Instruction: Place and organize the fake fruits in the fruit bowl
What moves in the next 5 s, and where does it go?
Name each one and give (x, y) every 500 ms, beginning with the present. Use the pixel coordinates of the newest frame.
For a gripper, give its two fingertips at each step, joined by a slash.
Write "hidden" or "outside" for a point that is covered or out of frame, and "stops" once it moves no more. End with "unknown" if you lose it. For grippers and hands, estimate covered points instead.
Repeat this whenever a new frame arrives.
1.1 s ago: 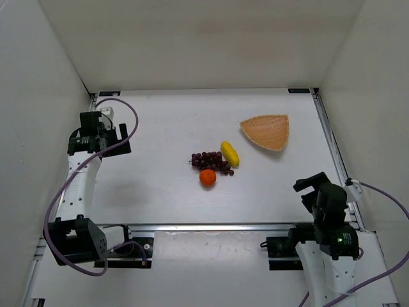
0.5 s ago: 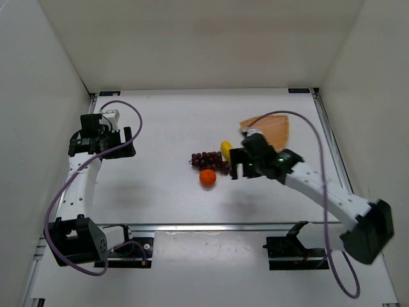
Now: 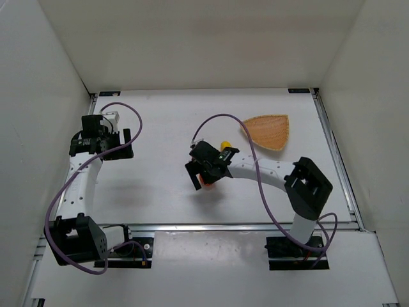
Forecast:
orange fake fruit: (208, 177) (206, 177) (246, 131) (264, 131) (265, 132) hidden (265, 132) (265, 132) (262, 129) stops
yellow oblong fake fruit: (230, 153) (230, 153) (230, 153) (230, 153) (230, 153) (232, 152) (266, 129) (279, 129) (275, 132) stops
bunch of dark red grapes: hidden (212, 162) (212, 162) (212, 162) (212, 162) (212, 162) (212, 162) (212, 162) (212, 162) (217, 156) (236, 129)
robot's left gripper: (111, 156)/(132, 154) (108, 156)/(130, 154) (118, 155)/(139, 158) (157, 151)/(172, 165) (178, 152)/(193, 164) (177, 159)/(192, 171) (173, 156)/(188, 168) (169, 151)/(185, 164) (201, 148)/(209, 167) (209, 154)/(212, 163) (232, 120)/(234, 125)
robot's right gripper: (198, 185)/(217, 176) (199, 180)/(212, 174) (244, 116)/(259, 118) (258, 129)/(274, 132) (238, 133)/(258, 131) (225, 154)/(233, 153) (259, 124)/(269, 127) (271, 124)/(288, 129) (277, 114)/(298, 121) (283, 120)/(305, 129) (280, 130)/(301, 140)

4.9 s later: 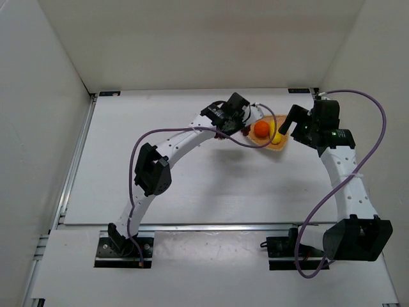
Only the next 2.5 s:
bunch of dark red grapes: (231, 129) (260, 129) (272, 133) stops
robot's left gripper: (227, 127)/(229, 132) (262, 119)/(265, 124) (265, 125)/(272, 141) (259, 120)/(268, 138) (189, 104)/(207, 118) (84, 151)/(107, 146)
robot's right gripper: (280, 129)/(301, 138) (310, 128)/(330, 145) (322, 132)/(342, 150) (314, 132)/(335, 148) (291, 151)/(312, 164) (286, 176)/(304, 190)

